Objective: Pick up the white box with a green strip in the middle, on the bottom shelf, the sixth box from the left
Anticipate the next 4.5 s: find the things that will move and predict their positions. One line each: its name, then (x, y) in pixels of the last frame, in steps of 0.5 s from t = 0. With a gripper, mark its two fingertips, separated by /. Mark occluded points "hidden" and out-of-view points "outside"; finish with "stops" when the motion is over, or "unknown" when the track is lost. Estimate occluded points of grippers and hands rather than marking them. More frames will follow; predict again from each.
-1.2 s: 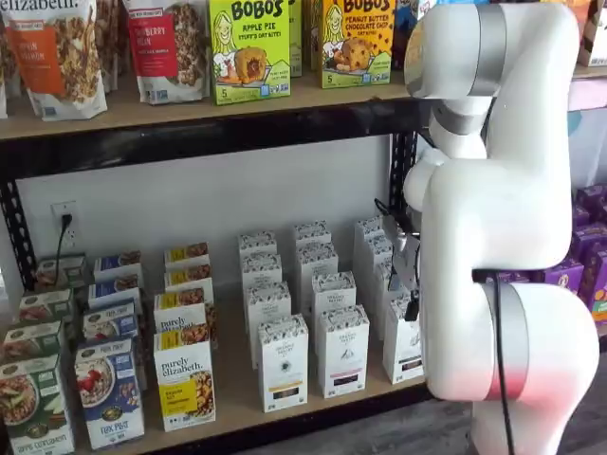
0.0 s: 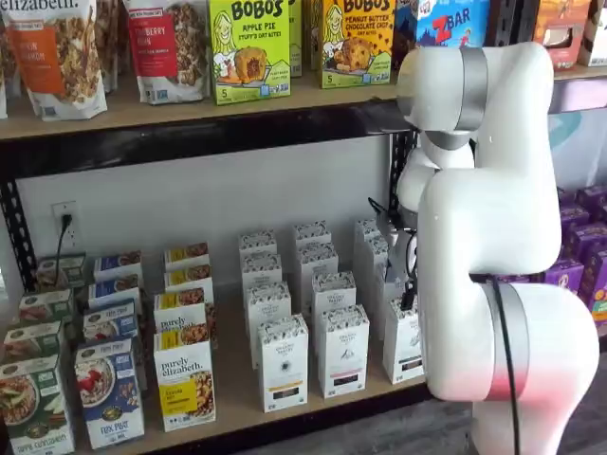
white box with green strip: (407, 339) (407, 339) (407, 339) (407, 339) (407, 339) (408, 341) (410, 349) (413, 358) stops
robot gripper: (405, 310)/(441, 303) (407, 317)/(439, 310) (409, 328)/(437, 321) (410, 335)/(435, 329) (409, 336)/(432, 329) (409, 336)/(429, 330) (410, 343)/(432, 338) (412, 351)/(436, 346) stops

